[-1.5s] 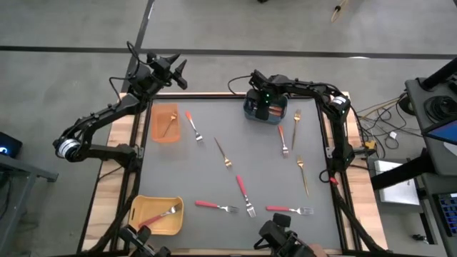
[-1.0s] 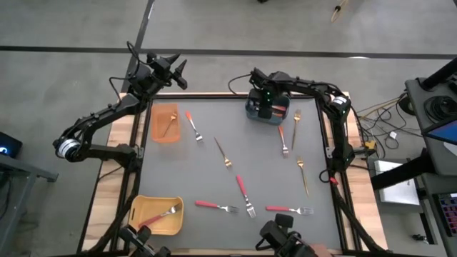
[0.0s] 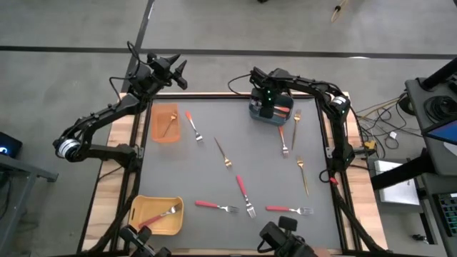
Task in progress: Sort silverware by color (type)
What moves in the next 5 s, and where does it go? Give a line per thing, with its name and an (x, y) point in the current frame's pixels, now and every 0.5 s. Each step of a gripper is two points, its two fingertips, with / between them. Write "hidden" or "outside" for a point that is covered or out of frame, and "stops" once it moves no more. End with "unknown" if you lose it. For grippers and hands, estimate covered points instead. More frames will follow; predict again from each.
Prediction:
orange-handled fork: (272, 107) (273, 107) (275, 107) (276, 107) (279, 108) (280, 109) stops
robot's left gripper: (181, 56)/(186, 61) (181, 57)/(186, 61) (181, 57)/(186, 61) (181, 57)/(186, 61) (181, 57)/(186, 61) (193, 67)/(197, 73) (222, 94)/(222, 95) (241, 106)/(241, 106) (250, 107)/(250, 107) stops
robot's right gripper: (266, 106)/(266, 106) (266, 105)/(266, 105) (267, 103)/(267, 103) (270, 106)/(270, 105) (273, 108)/(273, 107) (275, 108)/(275, 108) (275, 109)/(275, 108) stops

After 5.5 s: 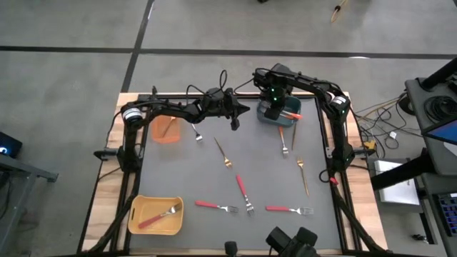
robot's left gripper: (250, 109)/(250, 109) (249, 108)/(249, 108) (248, 106)/(248, 106) (243, 103)/(243, 103) (231, 96)/(231, 96) (216, 88)/(216, 88) (205, 86)/(205, 86) (203, 86)/(203, 86) stops
robot's right gripper: (280, 112)/(280, 111) (280, 111)/(280, 111) (278, 110)/(278, 110) (276, 109)/(276, 109) (274, 109)/(274, 109) (272, 108)/(272, 108) (272, 108)/(272, 108) (270, 109)/(272, 105) (268, 106)/(270, 102) (267, 111)/(269, 107) (266, 111)/(269, 107)

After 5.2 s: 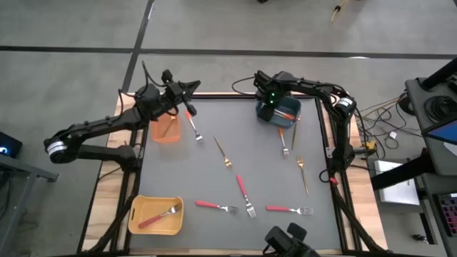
orange-handled fork: (276, 114) (276, 114) (276, 114) (276, 116) (276, 116) (274, 117) (270, 118) (265, 118) stops
robot's right gripper: (267, 113)/(270, 108) (270, 110)/(272, 106) (270, 108)/(272, 103) (271, 108)/(272, 106) (271, 107)/(272, 107) (269, 102)/(269, 102) (266, 100)/(266, 99) (265, 109)/(265, 109) (268, 107)/(268, 107) (268, 111)/(268, 111) (267, 113)/(268, 111)

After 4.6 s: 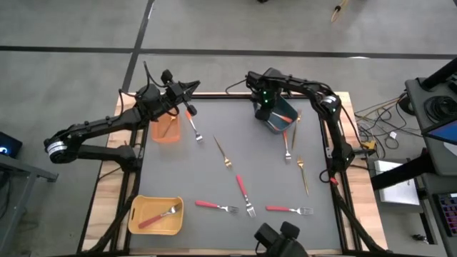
dark teal bin: (276, 114) (276, 114) (276, 114) (274, 113) (269, 110) (268, 110) (268, 109) (265, 108) (261, 105) stops
orange-handled fork: (276, 114) (275, 116) (275, 116) (274, 115) (270, 113) (269, 113) (269, 112) (265, 110) (261, 108) stops
orange-handled fork: (267, 121) (267, 121) (267, 121) (267, 120) (265, 119) (265, 119) (265, 119) (263, 117) (261, 114) stops
robot's left gripper: (200, 82)/(200, 82) (200, 82)/(200, 82) (200, 83)/(200, 83) (200, 83)/(200, 83) (200, 83)/(200, 83) (200, 84)/(200, 84) (200, 84)/(200, 84) (200, 85)/(200, 85) (201, 90)/(201, 90) (203, 104)/(203, 104) (212, 118)/(212, 118)
robot's right gripper: (268, 112)/(268, 112) (267, 113)/(268, 110) (274, 107)/(276, 105) (293, 125)/(293, 125) (294, 114)/(294, 114) (288, 107)/(288, 106) (277, 129)/(277, 129) (284, 114)/(284, 114) (279, 109)/(279, 109) (253, 105)/(253, 105) (240, 118)/(240, 118)

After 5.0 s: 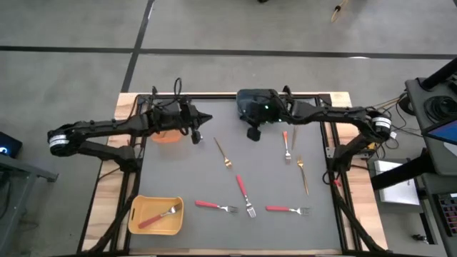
gold fork: (224, 154) (224, 154) (224, 154) (224, 154) (222, 149) (219, 139) (217, 130) (203, 125) (181, 123) (167, 123) (165, 123)
robot's left gripper: (212, 118)/(212, 118) (219, 137)/(219, 137) (220, 147)/(220, 147) (221, 146)/(218, 151) (223, 150)/(222, 153) (225, 151)/(225, 151) (220, 134)/(220, 134) (197, 111)/(197, 111) (170, 115)/(170, 115) (165, 123)/(165, 123) (164, 124)/(164, 124)
robot's right gripper: (240, 118)/(240, 118) (249, 118)/(249, 118) (250, 114)/(250, 114) (251, 113)/(251, 113) (251, 112)/(251, 112) (251, 112)/(251, 112) (253, 107)/(253, 107) (254, 106)/(254, 106) stops

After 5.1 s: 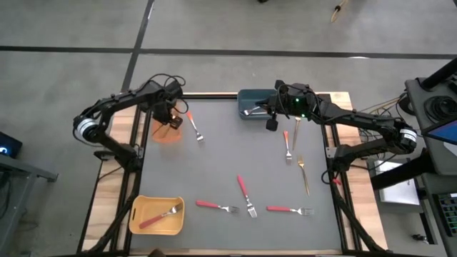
robot's left gripper: (164, 124)/(164, 124) (165, 124)/(165, 124) (166, 124)/(166, 124) (166, 124)/(167, 125) (177, 112)/(178, 113) (202, 97)/(202, 99) (209, 103)/(209, 105) (208, 103)/(209, 105) (209, 102)/(209, 104) (209, 102)/(209, 103) (207, 97)/(207, 98)
robot's right gripper: (255, 103)/(255, 103) (256, 102)/(256, 102) (257, 102)/(257, 102) (257, 102)/(257, 102) (257, 102)/(257, 102) (260, 109)/(260, 109) (261, 109)/(261, 109) (262, 122)/(262, 122) (280, 132)/(280, 132) (278, 131)/(278, 131) (286, 138)/(286, 138)

